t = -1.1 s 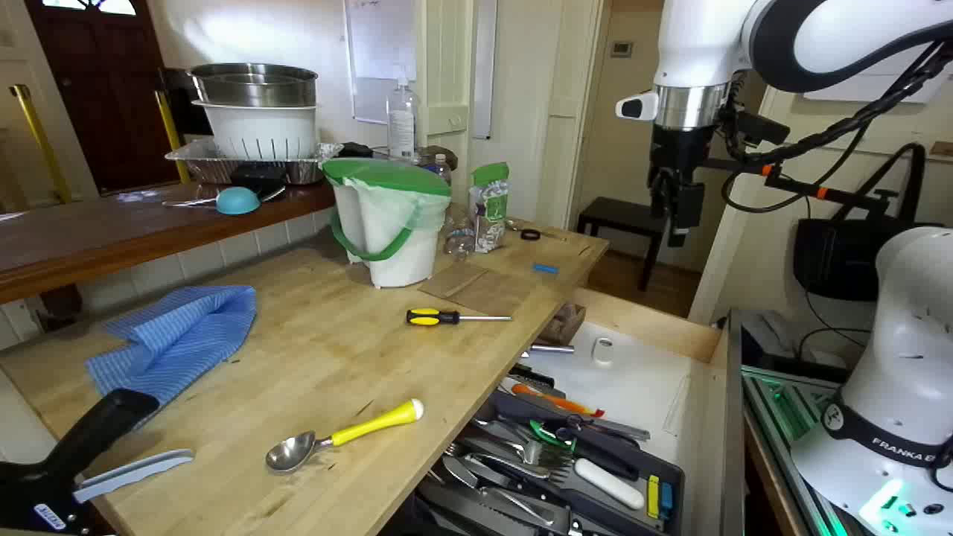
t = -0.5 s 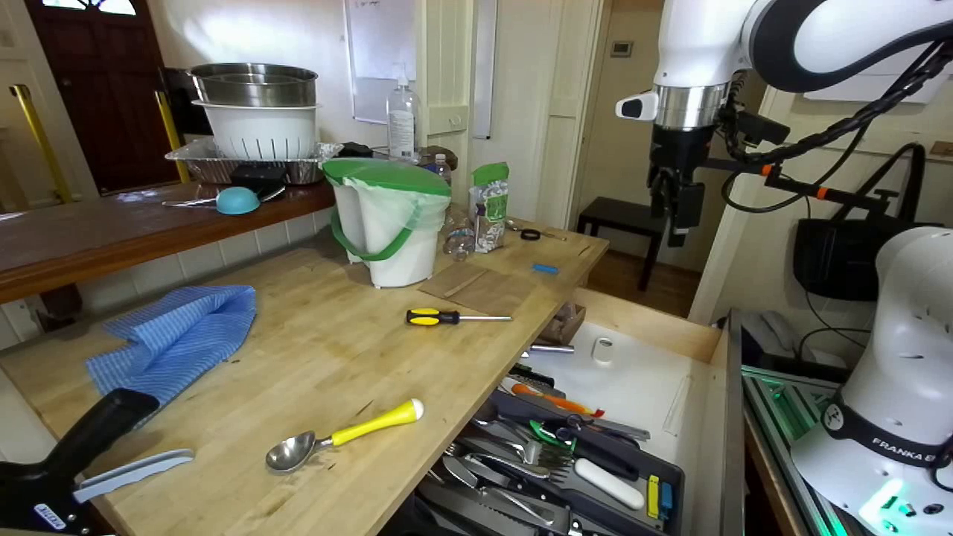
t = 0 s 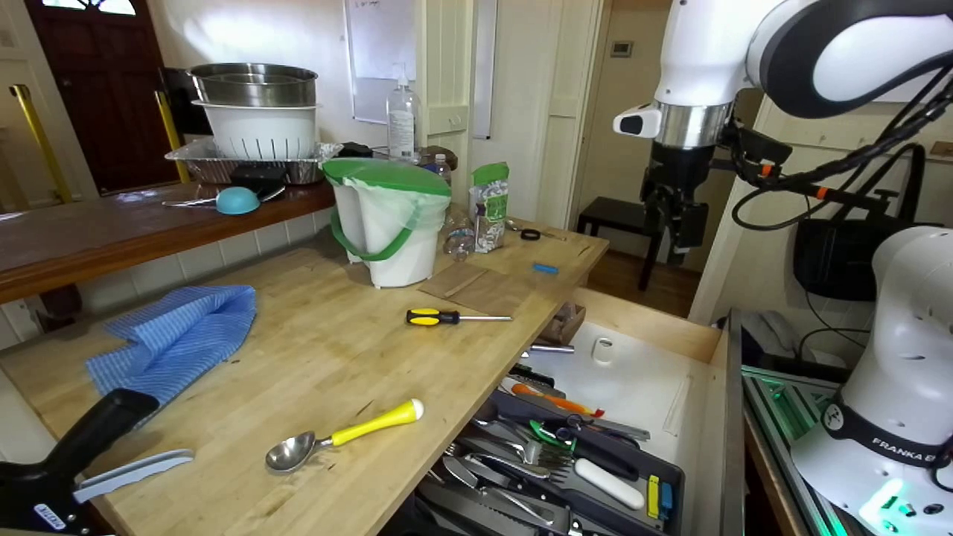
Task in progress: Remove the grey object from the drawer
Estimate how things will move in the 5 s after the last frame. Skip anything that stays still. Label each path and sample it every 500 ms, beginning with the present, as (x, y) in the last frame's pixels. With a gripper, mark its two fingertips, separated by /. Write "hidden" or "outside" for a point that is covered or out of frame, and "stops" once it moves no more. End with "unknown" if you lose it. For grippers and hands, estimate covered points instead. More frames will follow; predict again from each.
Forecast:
gripper: (650, 231)/(672, 261) (668, 275)/(685, 312) (665, 299)/(672, 331) (660, 305)/(666, 336) (634, 312)/(638, 344) (630, 364)/(634, 398) (631, 374)/(635, 409) (620, 380)/(624, 413) (623, 392)/(623, 424) stops

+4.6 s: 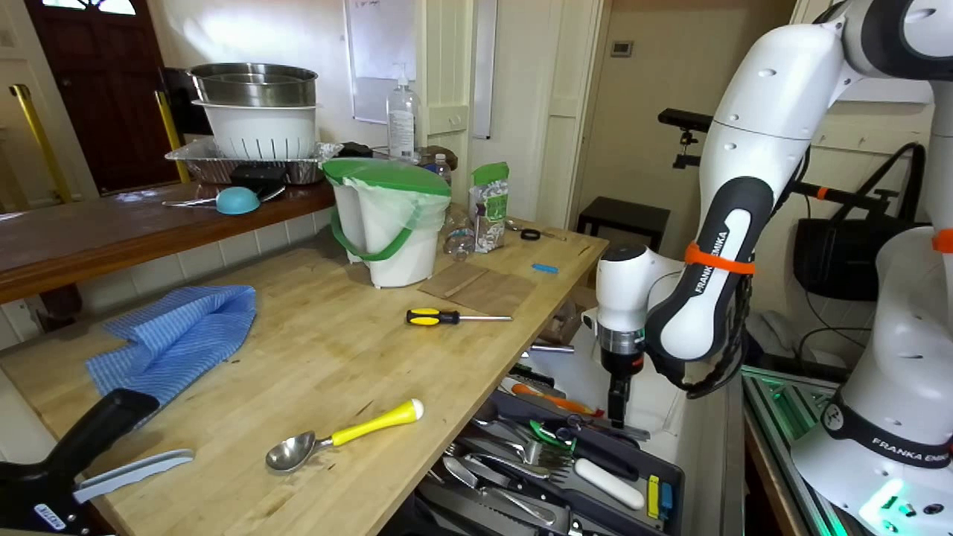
grey spatula: (566, 415) (566, 415) (566, 415) (566, 415) (569, 406) (571, 399) (574, 389) (579, 386) (596, 383) (615, 376) (590, 319)
gripper: (623, 394)/(618, 425) (621, 394)/(616, 425) (606, 388)/(599, 419) (603, 393)/(597, 423) (603, 385)/(595, 415) (599, 401)/(595, 416) (598, 405)/(598, 408) (598, 397)/(597, 400) (629, 384)/(631, 388) (656, 366)/(660, 369) (623, 323)/(626, 326)

